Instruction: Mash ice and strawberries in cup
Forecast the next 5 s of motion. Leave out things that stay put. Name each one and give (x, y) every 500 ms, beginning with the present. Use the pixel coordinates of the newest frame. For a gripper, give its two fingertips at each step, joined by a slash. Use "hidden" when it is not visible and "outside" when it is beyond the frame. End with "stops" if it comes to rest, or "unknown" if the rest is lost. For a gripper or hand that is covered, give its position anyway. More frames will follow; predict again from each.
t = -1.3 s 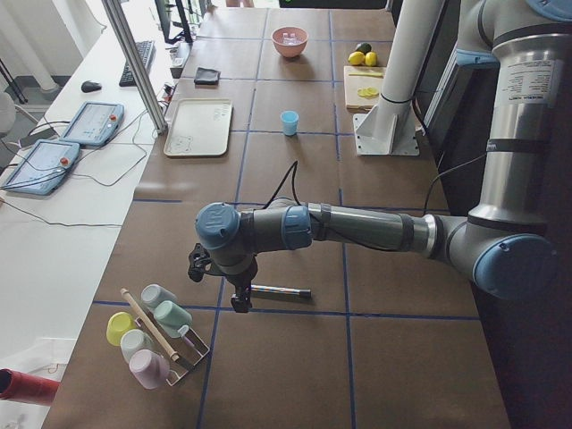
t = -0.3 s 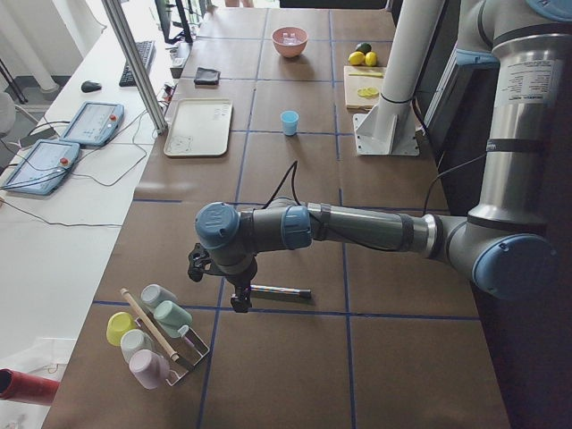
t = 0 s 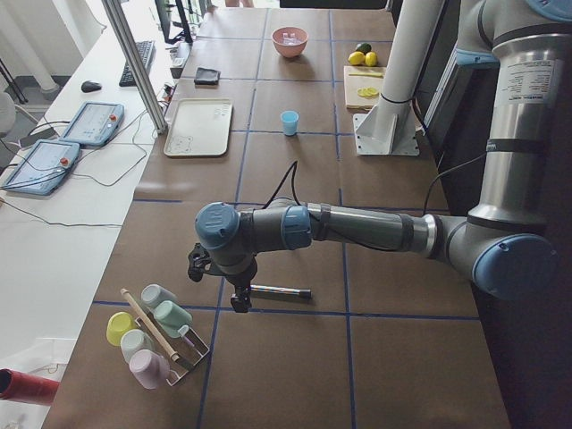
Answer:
robot's right gripper: outside outside (275, 0)/outside (279, 8)/(280, 1) (285, 17)/(286, 10) (289, 23)/(288, 16) (293, 30)/(292, 23) (295, 35)/(293, 28) stops

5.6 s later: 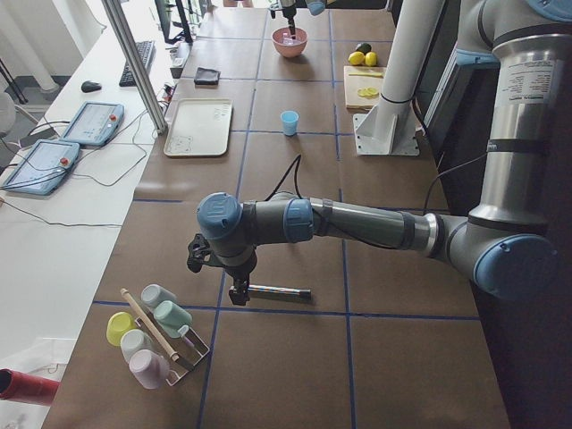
clear ice cube: (293, 38) (290, 31) (287, 23) (285, 35) (283, 66) (282, 92) (286, 102) (289, 111) (290, 115) hidden hidden
robot's right gripper: (294, 38)/(293, 32) (294, 36)/(293, 33) (295, 22)/(294, 20) (276, 24)/(276, 22) (271, 57)/(271, 55) (282, 99)/(283, 96) (288, 113)/(288, 109) (289, 114)/(289, 110) (289, 114)/(290, 109) (289, 115)/(290, 103) (283, 100)/(285, 89)

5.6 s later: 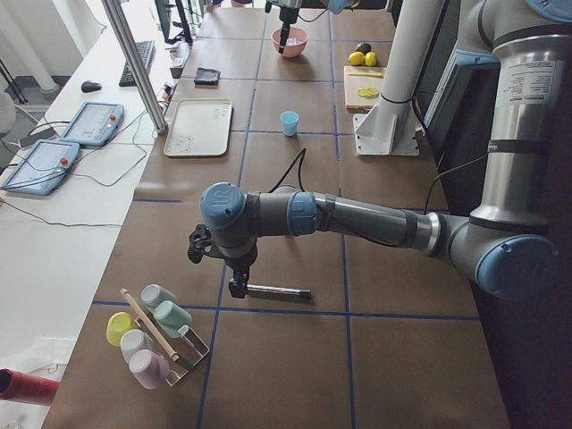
robot's left gripper: (245, 292)/(253, 260) (246, 289)/(253, 257) (246, 284)/(252, 252) stops
robot's right gripper: (280, 53)/(281, 45) (283, 26)/(284, 18) (284, 22)/(284, 14) (283, 25)/(283, 17) (283, 29)/(284, 23) (285, 33)/(285, 28) stops

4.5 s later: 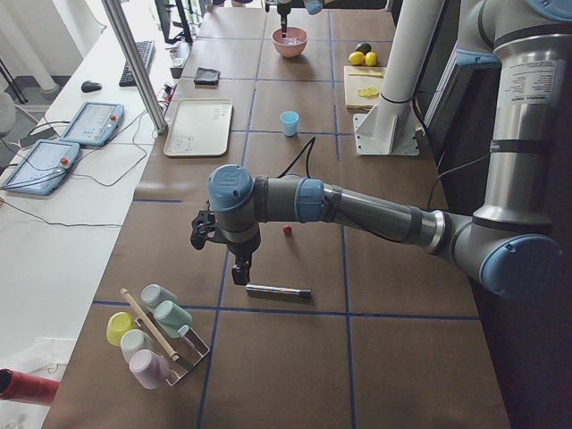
clear ice cube: (286, 38) (286, 38) (286, 38) (288, 34) (290, 28) (288, 26) (278, 42) (282, 88) (286, 111) stops
robot's right gripper: (284, 36)/(284, 31) (285, 37)/(285, 32) (285, 38)/(285, 32) (286, 37)/(286, 33) (289, 34)/(289, 32) (289, 21)/(289, 19) (276, 43)/(276, 41) (281, 89)/(282, 86) (286, 112)/(286, 109) stops

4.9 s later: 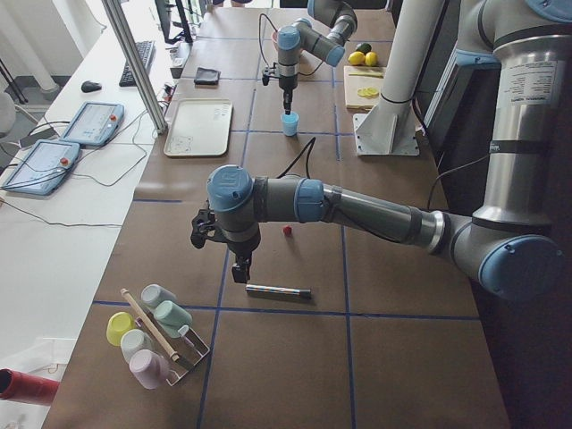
robot's right gripper: (287, 114)/(287, 111) (287, 114)/(288, 111) (288, 116)/(289, 107) (288, 116)/(289, 104) (286, 96)/(288, 85) (282, 56)/(284, 47) (283, 30)/(284, 21) (288, 26)/(287, 18) (289, 33)/(288, 25) (290, 36)/(289, 28) (289, 39)/(288, 32)

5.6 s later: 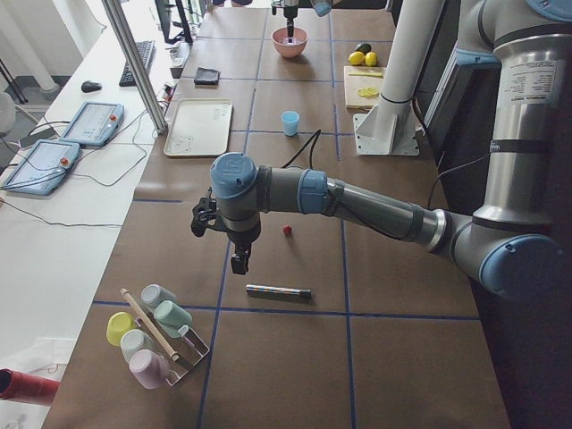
clear ice cube: (291, 42) (291, 42) (291, 42) (291, 41) (291, 39) (291, 37) (288, 58) (287, 81) (292, 108) (292, 112) (292, 113)
robot's right gripper: (290, 42)/(289, 35) (291, 43)/(290, 36) (291, 43)/(290, 37) (291, 43)/(291, 39) (291, 42)/(291, 40) (291, 37)/(291, 35) (281, 50)/(281, 48) (288, 87)/(289, 84) (292, 110)/(293, 107) stops

